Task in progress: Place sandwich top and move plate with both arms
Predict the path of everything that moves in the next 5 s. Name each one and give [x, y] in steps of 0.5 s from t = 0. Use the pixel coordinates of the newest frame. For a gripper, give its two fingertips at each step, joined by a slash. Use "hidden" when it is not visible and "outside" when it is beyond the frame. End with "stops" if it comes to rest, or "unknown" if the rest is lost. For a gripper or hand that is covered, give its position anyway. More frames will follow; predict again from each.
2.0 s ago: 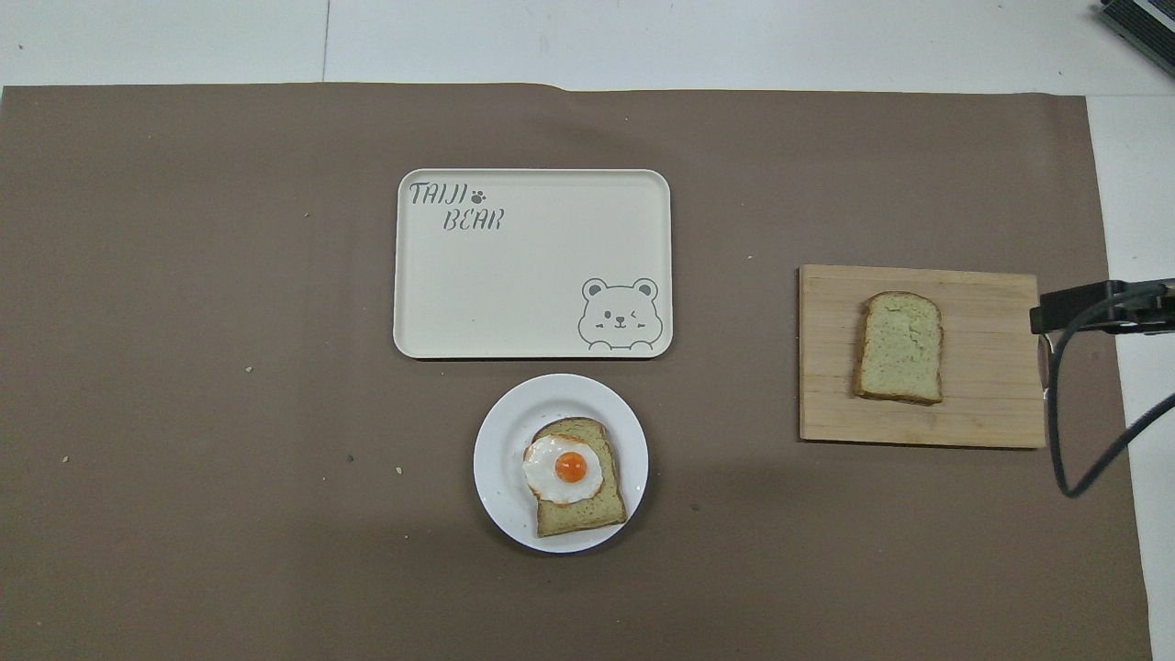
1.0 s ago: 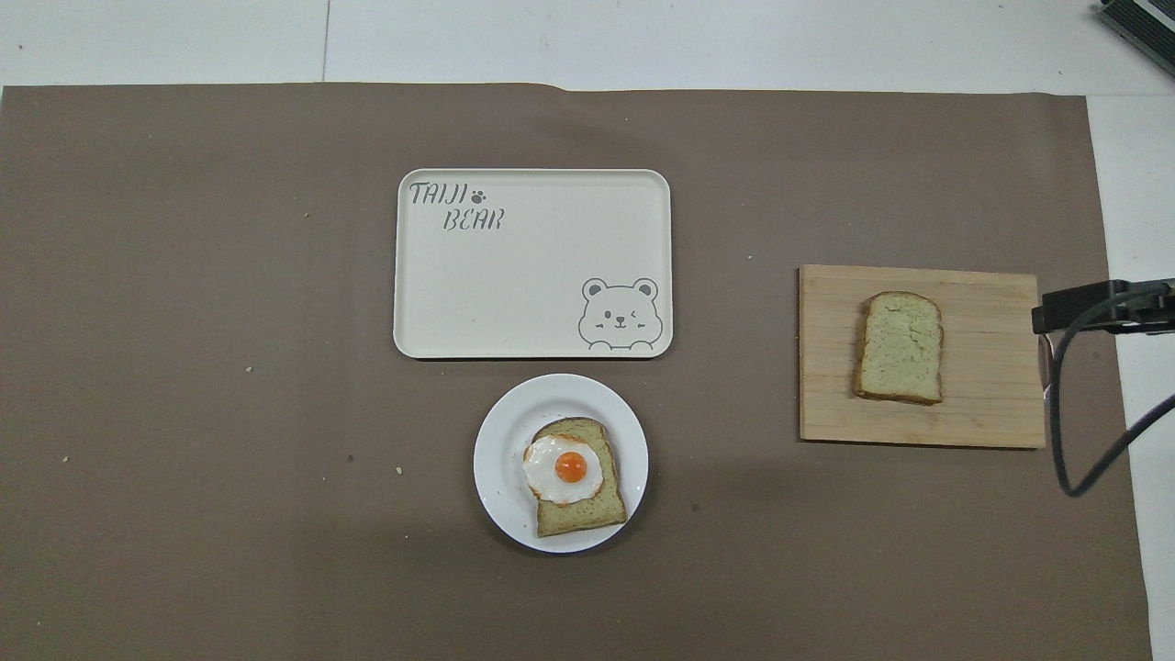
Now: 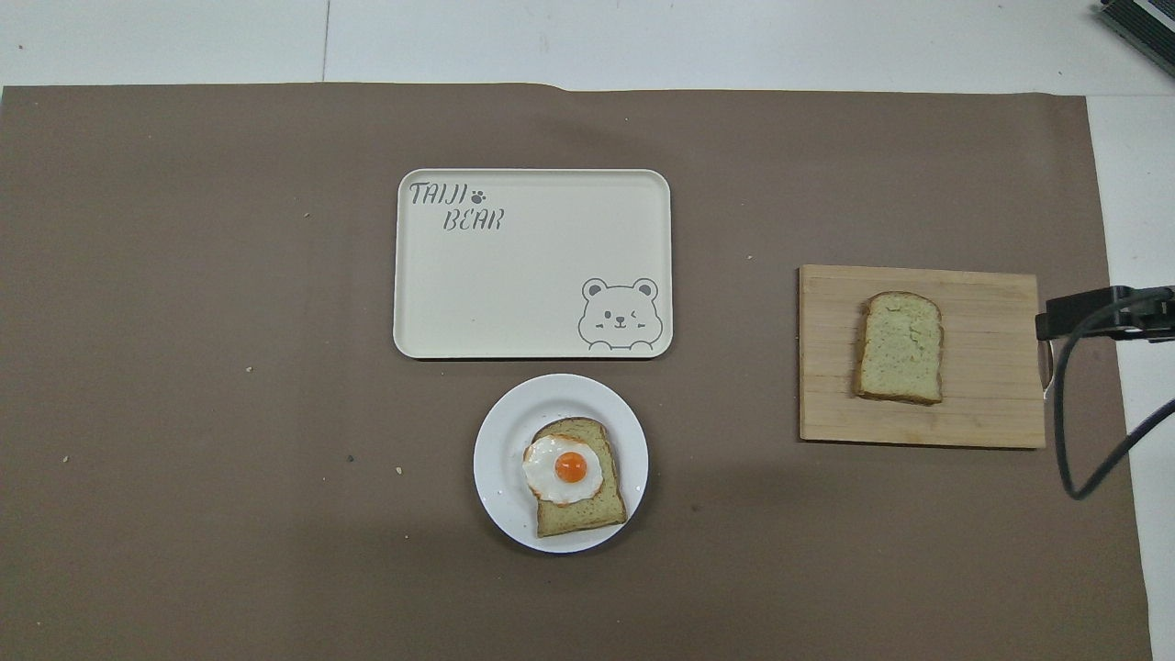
robot's right gripper: [1151, 328]/[1045, 326] [1150, 332]/[1044, 329] [1149, 332]/[1044, 330] [1150, 335]/[1045, 332] [1152, 350]/[1050, 345] [1108, 344]/[1019, 341] [1052, 325]/[976, 323] [998, 334]/[935, 331] [976, 356]/[919, 350] [960, 365]/[907, 356] [932, 360]/[912, 357]

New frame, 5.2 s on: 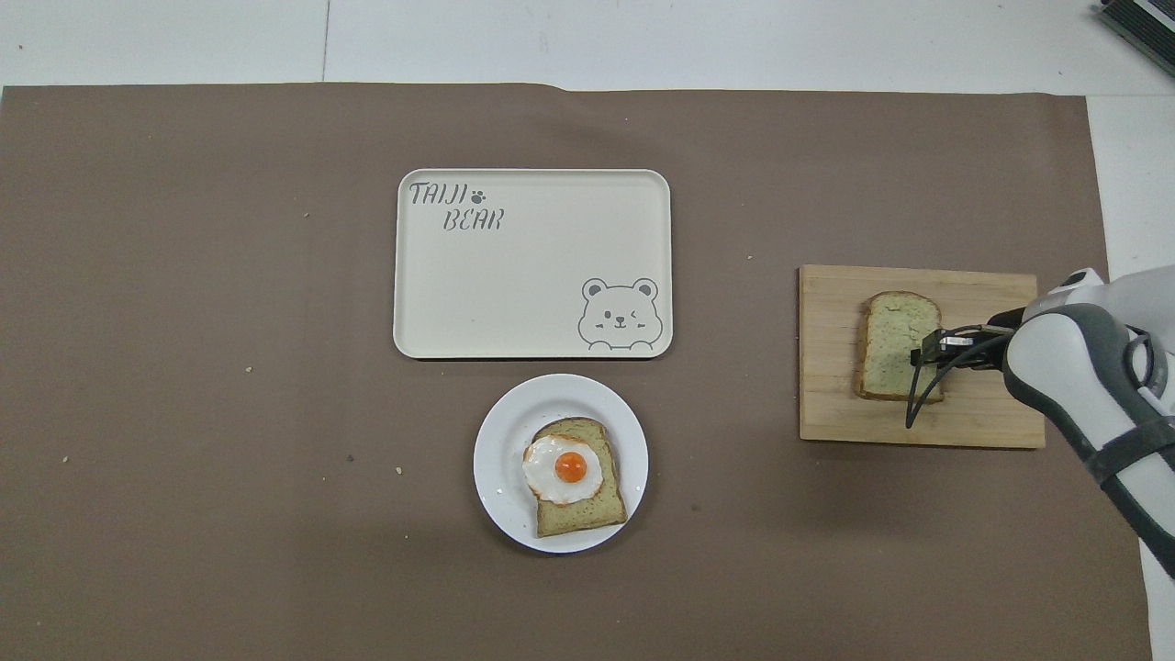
plain bread slice: [900, 347] [901, 346] [898, 337] [874, 329] [804, 345] [724, 370] [648, 403] [591, 439] [567, 464] stops
robot's right gripper: [932, 360]/[915, 357] [927, 359]/[921, 357] [937, 344]/[931, 343] [911, 334]/[905, 334] [840, 349]/[834, 349] [757, 374]/[750, 373] [696, 402]/[688, 403] [611, 442]/[604, 443] [606, 466]/[598, 466] [598, 470]/[591, 471] [641, 418]/[587, 416]

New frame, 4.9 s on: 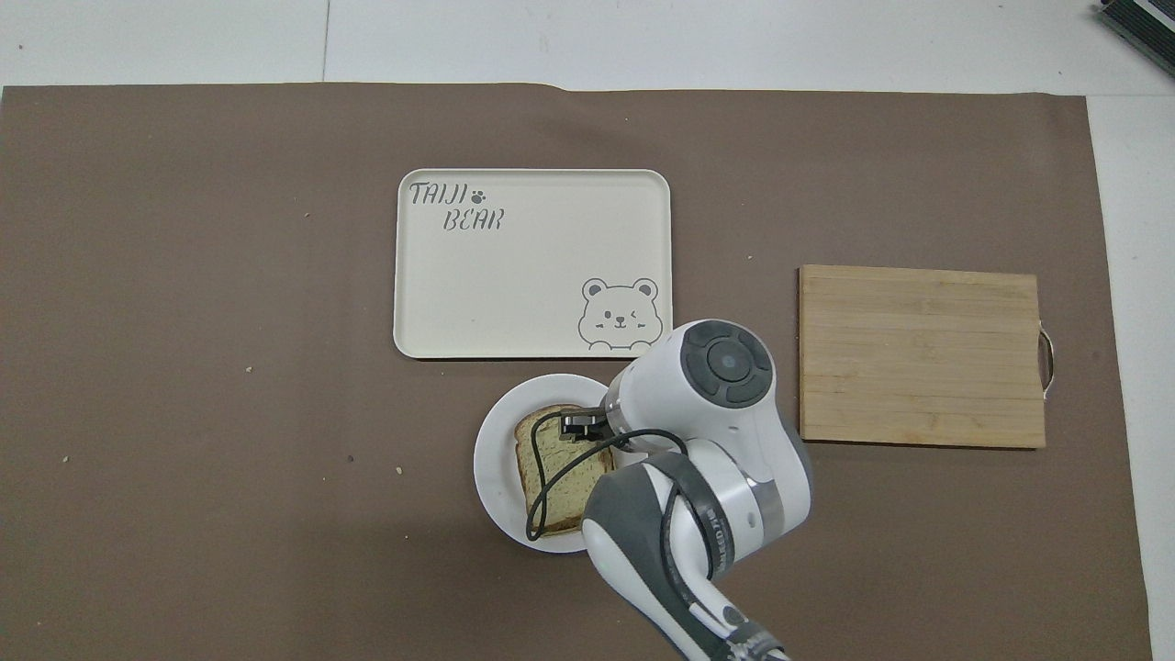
robot's left gripper: outside outside [45, 414]/outside [220, 428]/[149, 421] [353, 425]/[301, 430] [438, 455]/[399, 460] [477, 479]/[446, 481] [490, 478]/[466, 478] [519, 487]/[501, 487] [511, 485]/[507, 485] [493, 471]/[492, 472]
robot's right gripper: [629, 431]/[581, 431] [740, 354]/[670, 348] [837, 327]/[759, 321] [971, 303]/[885, 291] [1065, 327]/[969, 310] [1166, 332]/[1060, 322] [1171, 348]/[1061, 344] stops

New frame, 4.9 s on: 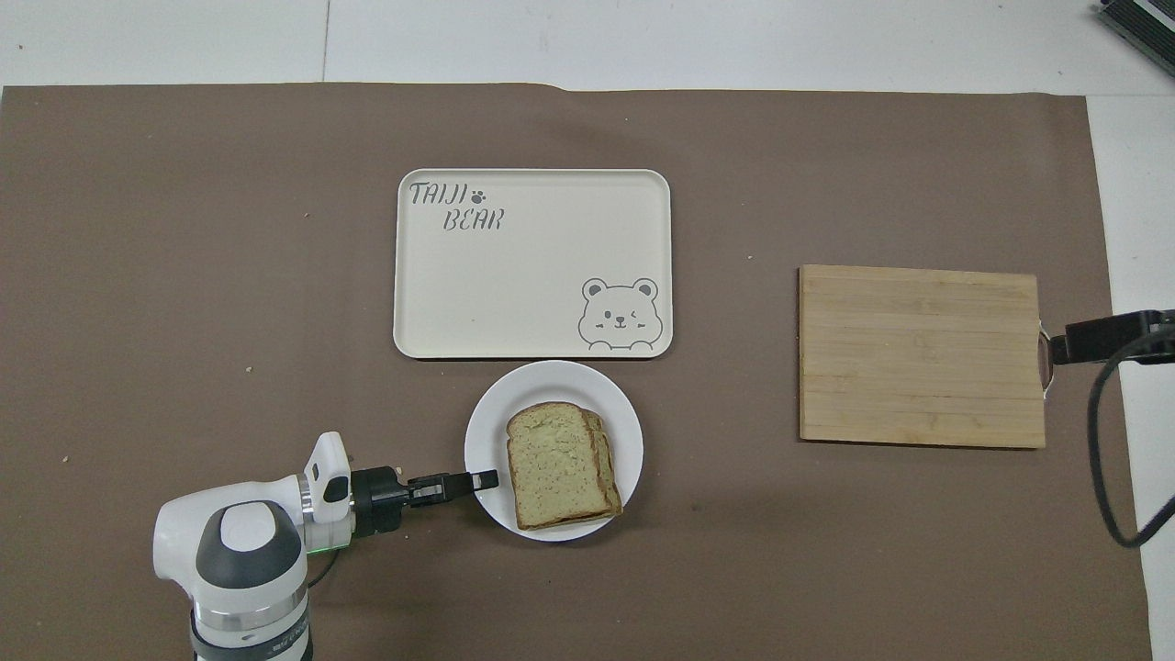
plain bread slice: [554, 465] [527, 402] [466, 307] [463, 249] [490, 237] [515, 242] [529, 251] [532, 259] stops
white round plate: [553, 450] [525, 387] [464, 294] [461, 240] [484, 228] [506, 235] [520, 243] [525, 250] stops
bread slice with egg: [571, 468] [547, 406] [486, 313] [484, 258] [508, 246] [528, 251] [542, 259] stops
robot's left gripper: [496, 474]/[495, 475] [469, 414]/[468, 415] [405, 330]/[405, 331] [408, 280]/[408, 281] [440, 267]/[439, 269] [454, 268]/[453, 269] [481, 281]/[480, 283] [484, 278]/[474, 292] [473, 272]/[451, 295] [432, 261]/[395, 278] [348, 252]/[295, 253]

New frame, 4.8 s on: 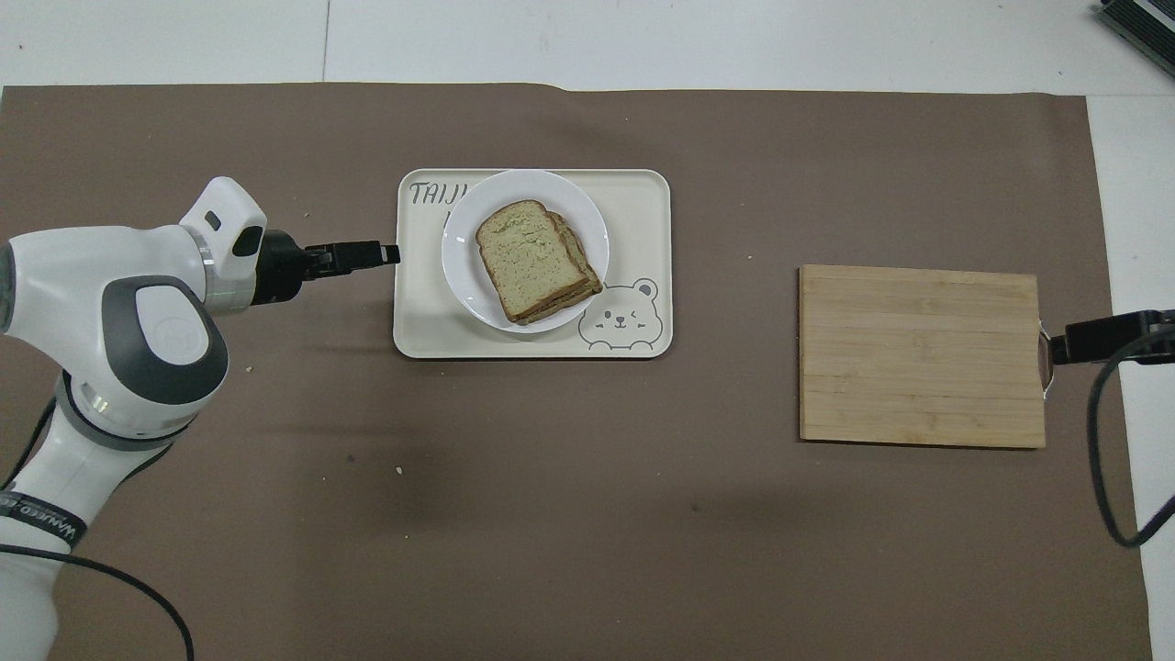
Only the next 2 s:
robot's left gripper: [395, 252]/[349, 261] [237, 246]/[166, 237] [54, 274]/outside outside outside

